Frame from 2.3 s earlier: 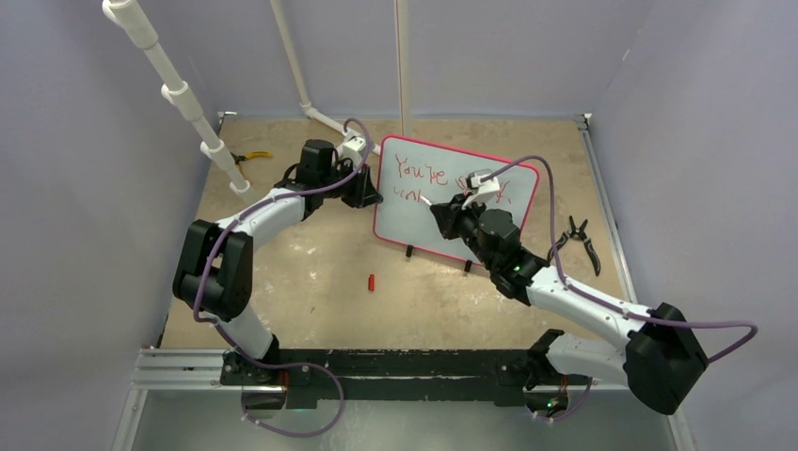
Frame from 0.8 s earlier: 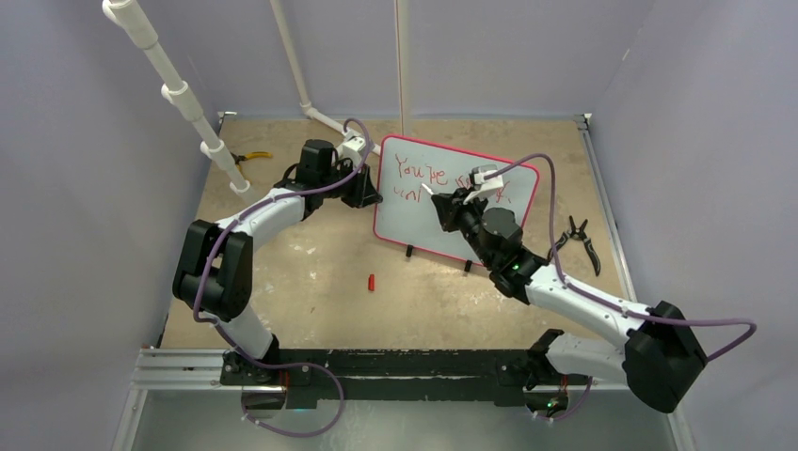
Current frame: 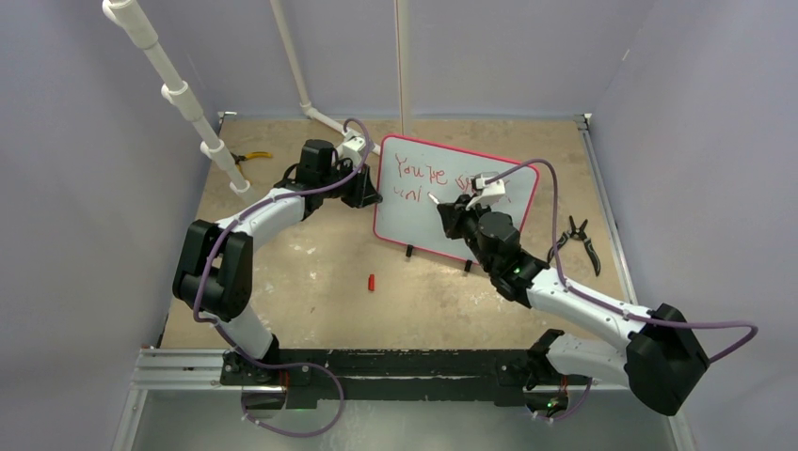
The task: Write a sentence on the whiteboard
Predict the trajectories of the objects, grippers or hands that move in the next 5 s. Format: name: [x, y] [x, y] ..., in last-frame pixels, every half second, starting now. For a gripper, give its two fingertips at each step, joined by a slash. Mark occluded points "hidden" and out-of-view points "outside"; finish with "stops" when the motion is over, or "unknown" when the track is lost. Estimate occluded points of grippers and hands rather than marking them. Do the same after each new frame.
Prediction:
white marker pen with red end: [439, 206] [439, 222] [440, 218] [439, 210] [435, 204] [433, 204] [437, 204] [443, 204] [446, 206] [446, 212] [447, 213]

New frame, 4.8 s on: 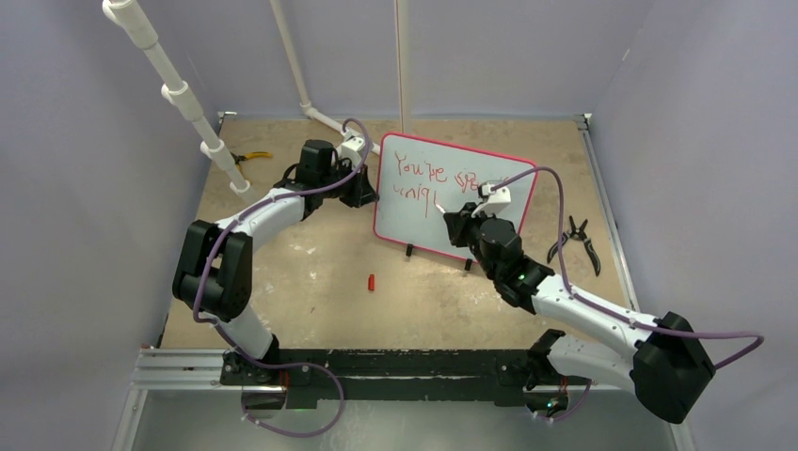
white marker pen with red end: [446, 216] [448, 210] [449, 207] [449, 214] [454, 212] [457, 212] [458, 212] [457, 214] [456, 215] [459, 216] [465, 218]
robot's right gripper: [448, 213]/[450, 213] [450, 205]/[452, 205] [451, 204]/[453, 204] [450, 212]/[452, 212] [456, 210]/[458, 210] [459, 210]/[461, 210] [459, 206]/[461, 206] [456, 205]/[457, 205] [454, 213]/[456, 213] [461, 214]/[462, 214] [466, 217]/[468, 217]

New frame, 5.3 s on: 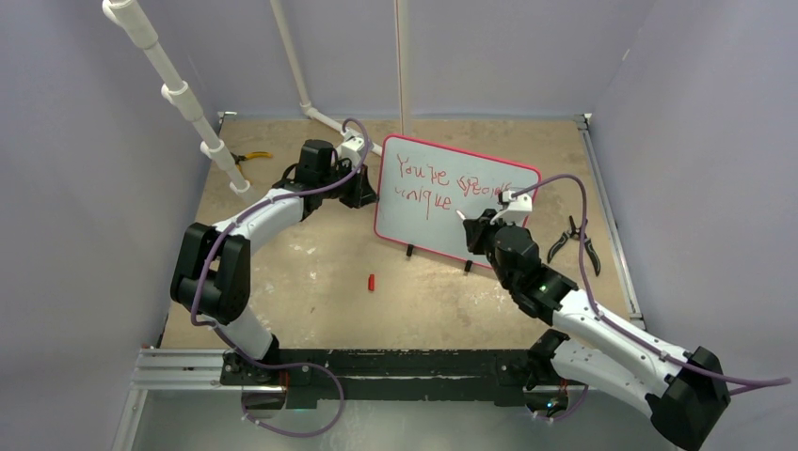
white marker pen with red end: [466, 222] [466, 222] [465, 221] [447, 227] [430, 245] [411, 267] [408, 277] [409, 280] [414, 269] [412, 250] [410, 245]
robot's left gripper: [378, 198]/[379, 198] [378, 198]/[379, 198] [371, 192]/[380, 197] [373, 216]/[386, 222] [373, 224]/[385, 233] [387, 252]/[394, 269] [402, 278]/[405, 293] [409, 294]/[410, 297] [413, 283]/[415, 286] [414, 271]/[416, 273] [414, 265]/[415, 267]
robot's right gripper: [467, 219]/[469, 219] [468, 219]/[470, 219] [466, 219]/[468, 218] [448, 224]/[450, 223] [428, 241]/[429, 240] [407, 264]/[408, 263] [406, 275]/[406, 274] [409, 282]/[410, 281] [411, 259]/[429, 243] [427, 240]/[448, 228] [413, 269]/[425, 250]

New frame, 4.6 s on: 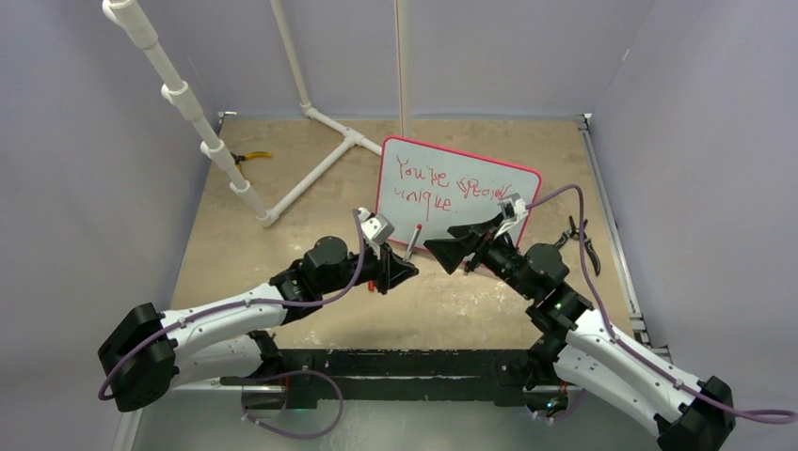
white marker pen with red end: [411, 245] [410, 245] [413, 253] [414, 250] [419, 246] [425, 239] [430, 238] [432, 238] [433, 242] [437, 241] [445, 226]
red marker cap: [372, 283] [372, 283] [372, 283] [372, 283] hidden [372, 283] hidden hidden hidden hidden [398, 249]
robot's left gripper: [416, 267]/[418, 269] [416, 269]/[417, 271] [417, 277]/[418, 279] [417, 276]/[418, 278] [410, 266]/[417, 279] [364, 254]/[385, 260] [357, 285]/[377, 288] [364, 280]/[376, 282] [369, 279]/[371, 279] [364, 265]/[366, 265] [380, 232]/[381, 234]
robot's right gripper: [426, 241]/[447, 228] [410, 270]/[421, 251] [406, 257]/[412, 245] [407, 248]/[407, 248] [416, 241]/[416, 241] [426, 228]/[426, 228] [431, 226]/[431, 225] [434, 227]/[434, 227] [435, 229]/[435, 229] [437, 230]/[437, 230] [447, 207]/[447, 207]

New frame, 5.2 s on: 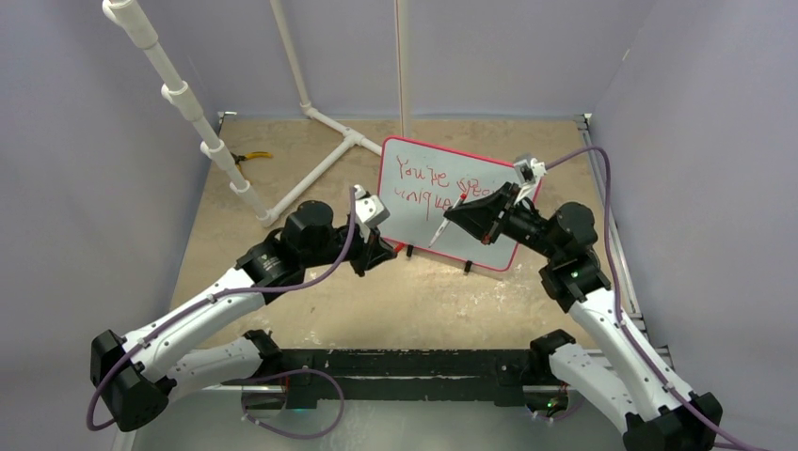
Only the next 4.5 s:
red marker cap: [398, 249] [405, 262] [408, 260] [409, 258] [410, 256] [410, 256] [410, 257] [411, 256] [412, 254] [416, 250]
robot's left gripper: [395, 250]/[396, 252] [403, 265]/[404, 267] [405, 261]/[406, 264] [406, 257]/[407, 260] [406, 257]/[407, 259] [406, 258]/[407, 260] [407, 259]/[407, 261] [407, 259]/[408, 261] [409, 255]/[409, 257] [414, 250]/[415, 252]

